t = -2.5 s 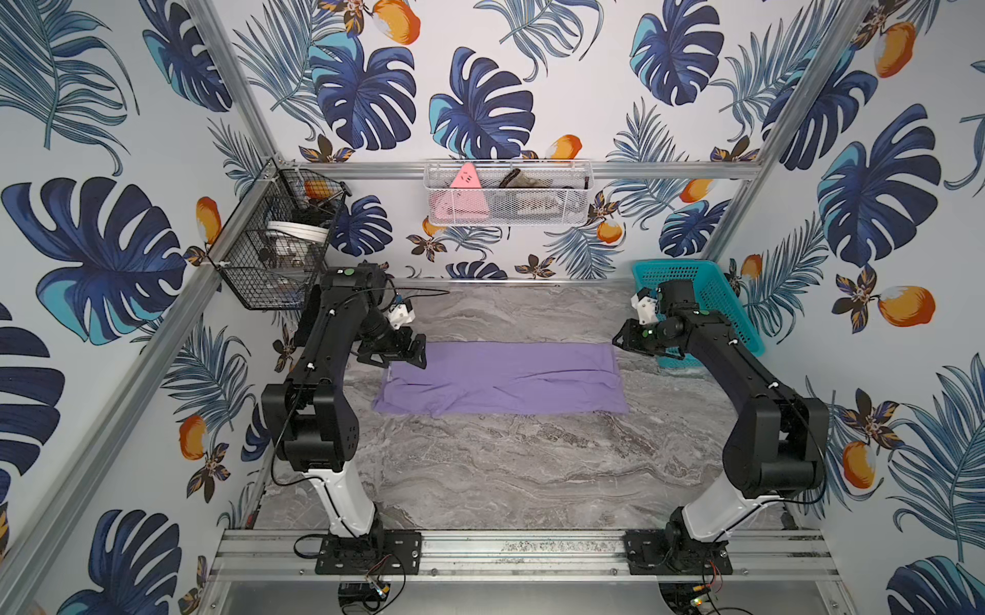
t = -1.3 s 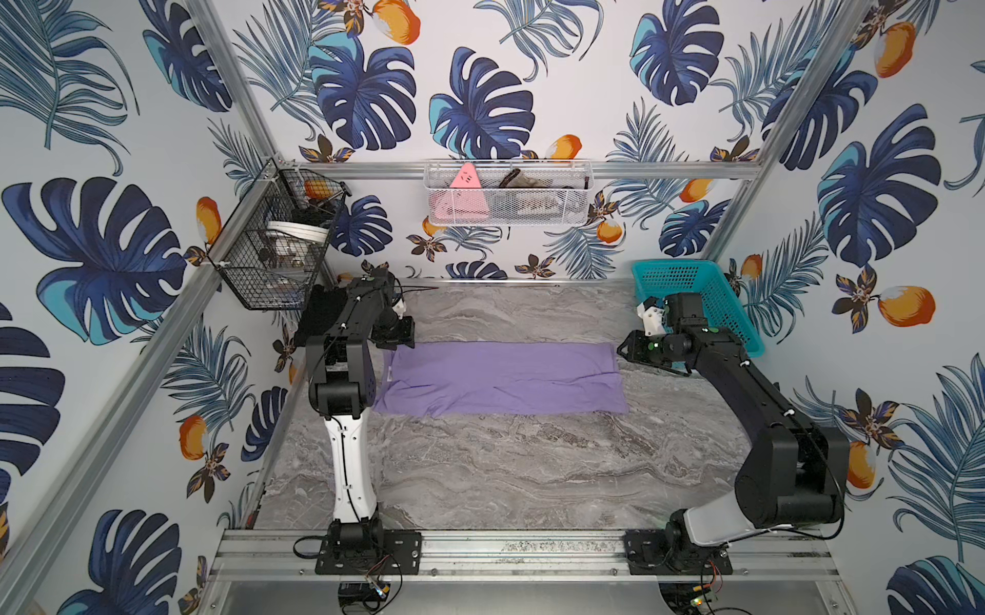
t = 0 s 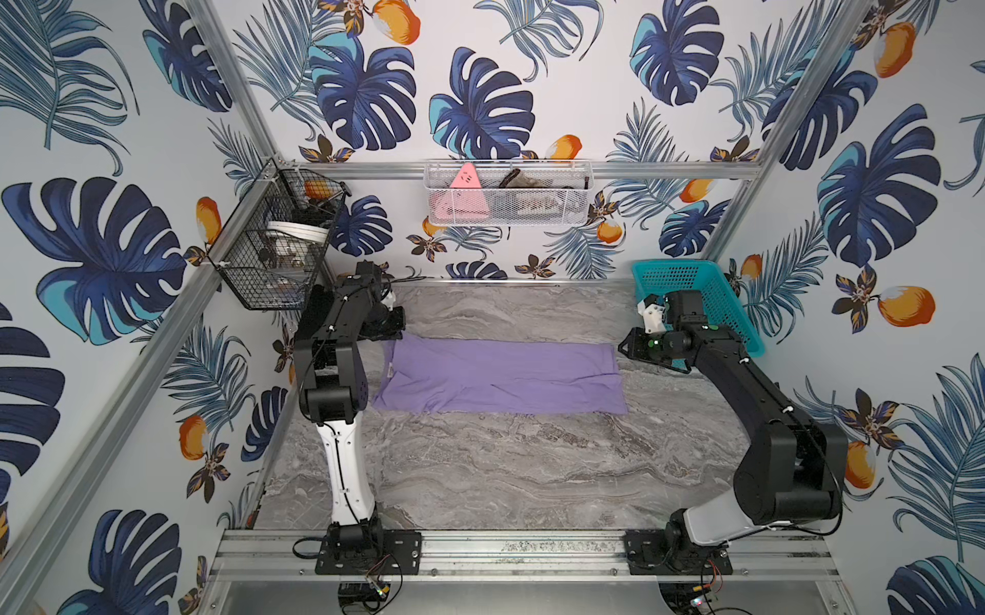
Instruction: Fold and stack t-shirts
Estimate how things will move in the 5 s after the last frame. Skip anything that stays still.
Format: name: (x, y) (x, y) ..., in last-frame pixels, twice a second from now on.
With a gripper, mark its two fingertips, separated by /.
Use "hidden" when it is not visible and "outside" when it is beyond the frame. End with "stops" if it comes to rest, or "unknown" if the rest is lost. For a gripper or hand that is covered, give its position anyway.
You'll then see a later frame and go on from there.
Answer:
robot's left gripper: (399, 337)/(401, 336) (393, 321)/(395, 321) (381, 313)/(390, 312) (367, 325)/(403, 322) (401, 355)/(436, 353) (401, 345)/(435, 343) (401, 344)/(436, 342) (398, 342)/(434, 340) (396, 342)/(432, 340) (395, 344)/(431, 342) (398, 366)/(421, 366)
robot's right gripper: (619, 348)/(629, 350) (619, 351)/(628, 353) (619, 357)/(629, 360) (604, 363)/(604, 364) (564, 360)/(564, 360) (573, 401)/(574, 401) (568, 363)/(568, 363) (592, 383)/(593, 383) (590, 381)/(602, 385) (584, 382)/(596, 387) (586, 392)/(597, 397)

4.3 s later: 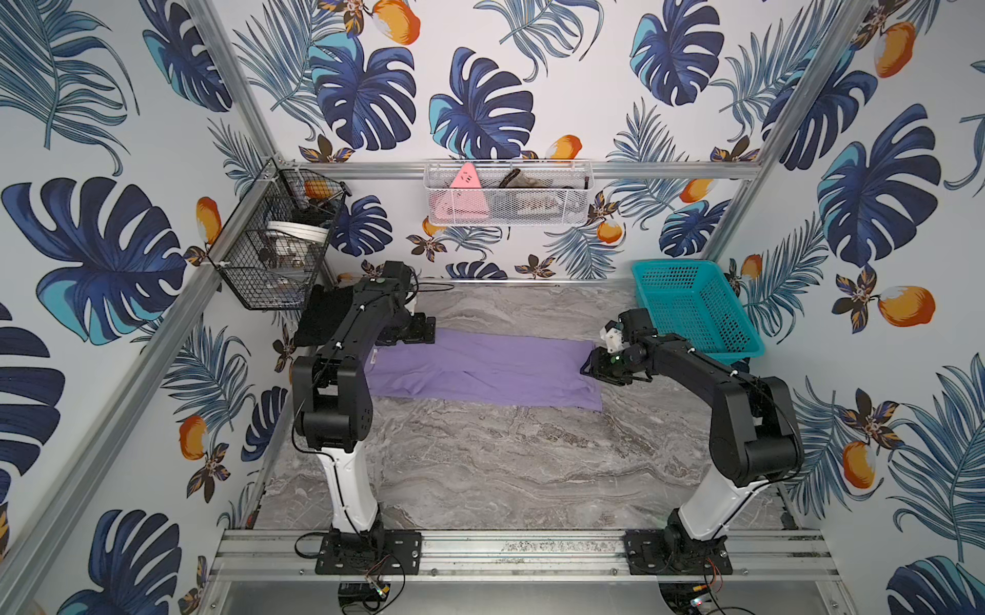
purple t-shirt: (483, 367) (486, 367) (489, 367) (489, 367) (489, 367) (491, 368) (496, 370) (501, 375) (505, 379) stops
robot's left gripper: (396, 343)/(432, 341) (398, 359)/(429, 359) (395, 370)/(416, 371) (396, 369)/(418, 371) (397, 369)/(418, 371) (399, 367)/(420, 369) (402, 365)/(423, 368) (404, 364)/(425, 368) (404, 363)/(425, 366) (405, 359)/(426, 363) (411, 358)/(431, 362)
robot's right gripper: (581, 372)/(596, 377) (586, 393)/(598, 397) (585, 392)/(596, 396) (584, 390)/(593, 393) (588, 385)/(589, 386) (597, 380)/(598, 380) (600, 385)/(601, 385) (609, 399)/(610, 399) (613, 416)/(614, 415) (613, 432)/(631, 409) (605, 381)/(611, 377)

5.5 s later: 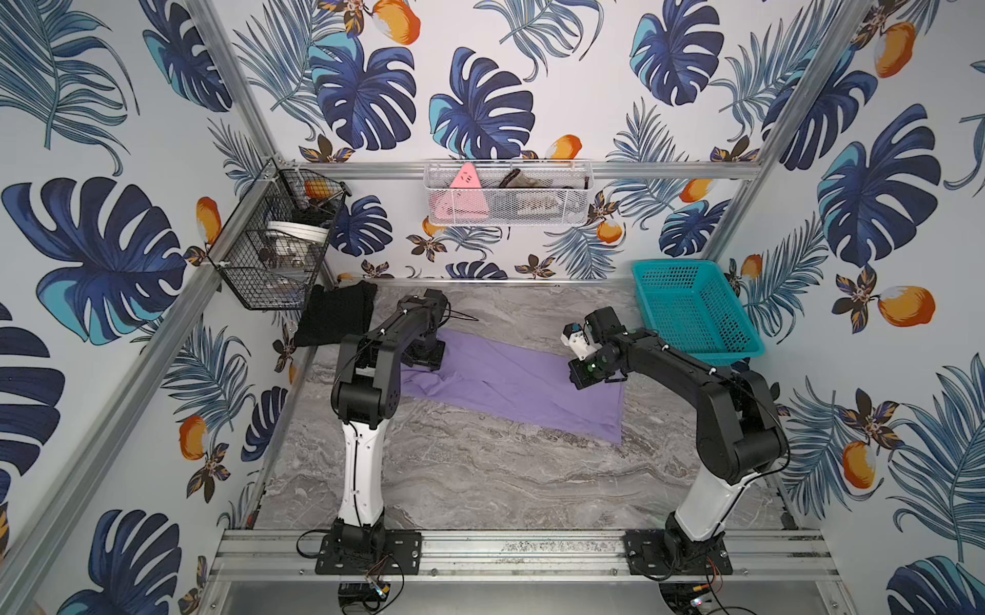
purple t-shirt: (511, 383) (506, 383) (508, 383) (523, 386) (532, 389) (532, 386) (523, 386) (466, 394) stops
robot's left gripper: (412, 365)/(432, 370) (408, 353)/(424, 356) (414, 374)/(416, 374) (450, 322)/(452, 323) (453, 315)/(455, 315) (502, 382)/(504, 382) (489, 391)/(491, 391) (436, 379)/(438, 379) (418, 426)/(441, 421) (421, 482)/(440, 473) (417, 489)/(436, 479)
robot's right gripper: (571, 380)/(572, 380) (569, 383)/(570, 383) (564, 390)/(565, 390) (553, 425)/(553, 425) (548, 394)/(549, 393) (580, 386)/(580, 385) (582, 368)/(583, 368) (581, 368)/(581, 368) (529, 421)/(540, 419) (520, 457)/(538, 460) (505, 475)/(525, 477)

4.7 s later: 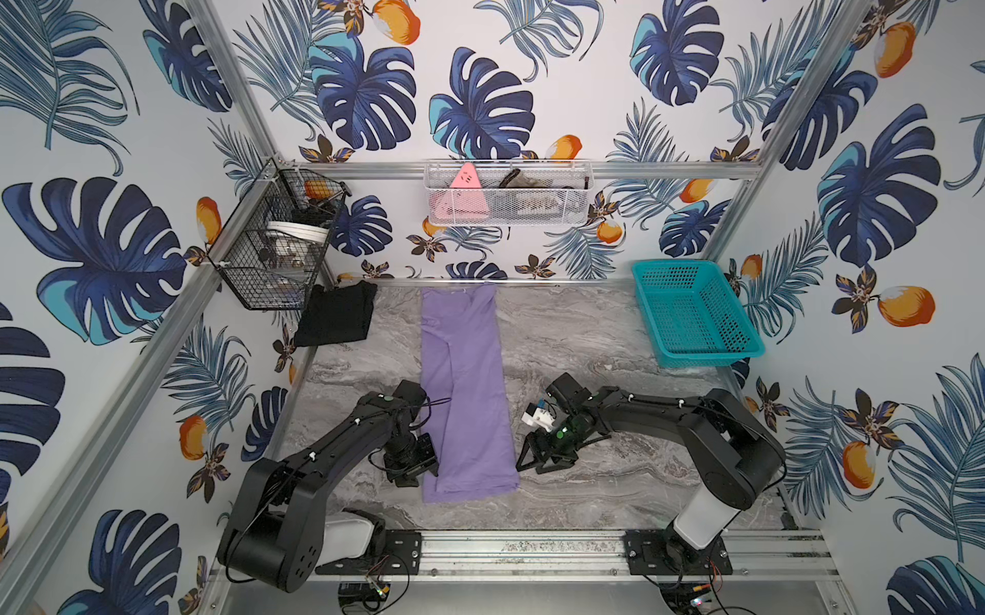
purple t-shirt: (466, 394) (466, 394) (466, 394) (466, 394) (466, 394) (465, 395) (465, 378) (460, 357) stops
robot's left gripper: (418, 486)/(437, 475) (418, 489)/(436, 479) (410, 492)/(441, 476) (410, 487)/(443, 469) (416, 496)/(445, 482) (433, 497)/(436, 495) (439, 451)/(442, 450) (427, 393)/(429, 392) (416, 391)/(419, 390) (422, 366)/(424, 365) (425, 364)/(427, 363)
robot's right gripper: (518, 469)/(537, 472) (497, 474)/(516, 475) (493, 472)/(511, 473) (494, 472)/(511, 472) (494, 471)/(511, 471) (507, 472)/(507, 472) (499, 444)/(499, 444) (500, 405)/(501, 405) (503, 390)/(503, 389) (500, 377)/(501, 377) (497, 368)/(498, 367)

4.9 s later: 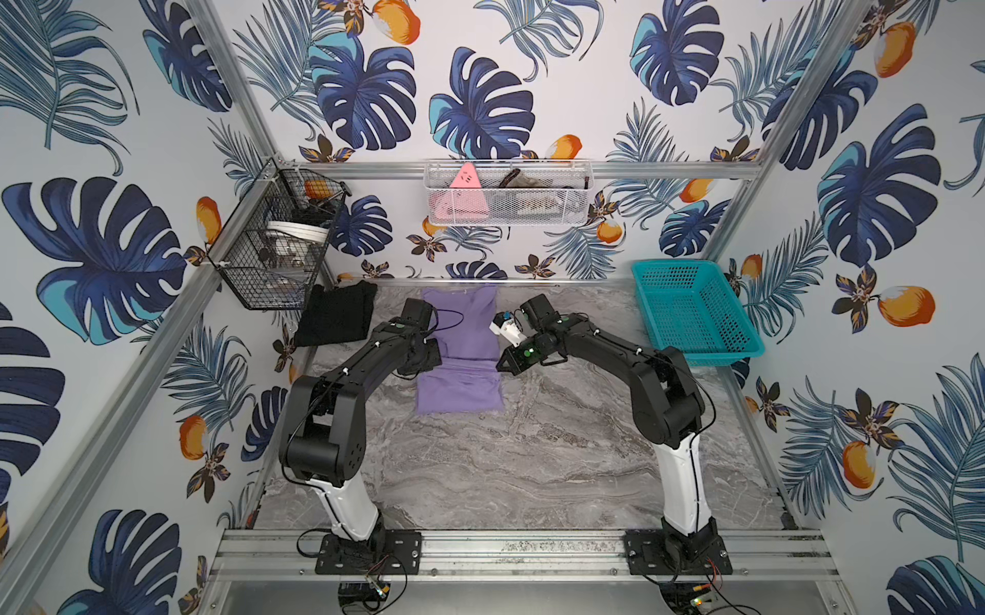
robot's left gripper: (424, 365)/(427, 364) (406, 357)/(440, 350) (412, 384)/(447, 374) (433, 392)/(435, 391) (435, 398)/(437, 397) (437, 399)/(439, 399) (425, 385)/(441, 382) (410, 419)/(444, 406) (416, 408)/(447, 395) (444, 398)/(447, 397) (441, 418)/(444, 417)
robot's right gripper: (498, 368)/(499, 368) (499, 366)/(500, 366) (500, 372)/(513, 367) (490, 385)/(491, 384) (484, 389)/(484, 389) (480, 339)/(481, 339) (503, 320)/(524, 317) (517, 376)/(535, 383) (497, 397)/(512, 402) (503, 403)/(504, 403) (518, 403)/(519, 404)

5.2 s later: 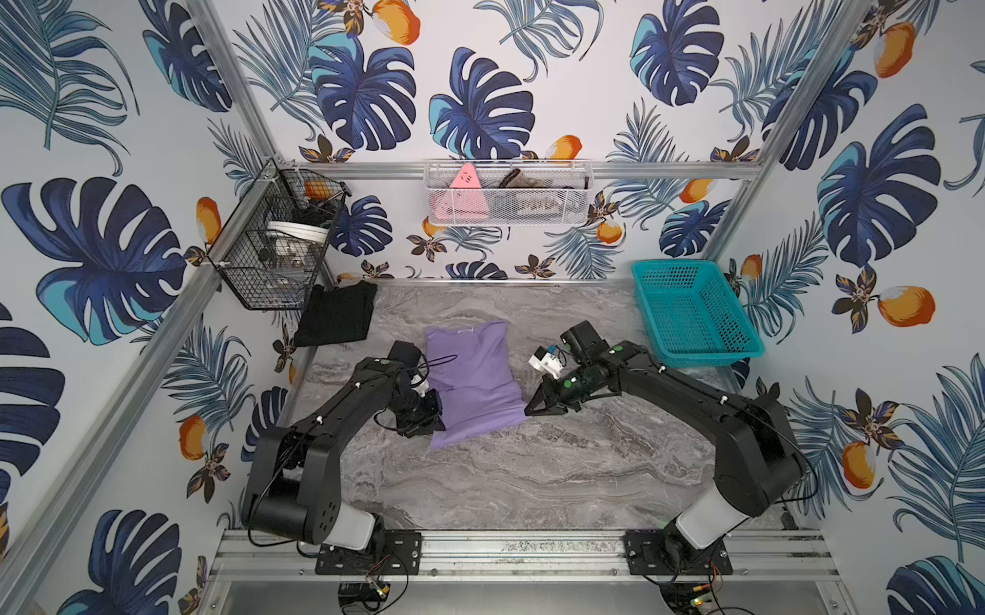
purple t-shirt: (474, 384) (476, 378) (478, 371) (475, 364) (472, 354) stops
robot's left gripper: (440, 431)/(443, 430) (441, 405)/(444, 404) (444, 373)/(447, 372) (444, 353)/(447, 352) (449, 342)/(452, 341) (404, 321)/(438, 313) (395, 345)/(431, 336) (384, 352)/(421, 342) stops
robot's right gripper: (526, 413)/(527, 413) (528, 417)/(528, 417) (524, 371)/(525, 372) (516, 360)/(517, 361) (512, 355)/(513, 355) (504, 334)/(529, 335) (468, 367)/(469, 366) (486, 325)/(486, 325) (492, 310)/(501, 307) (458, 342)/(459, 342) (470, 371)/(471, 370)

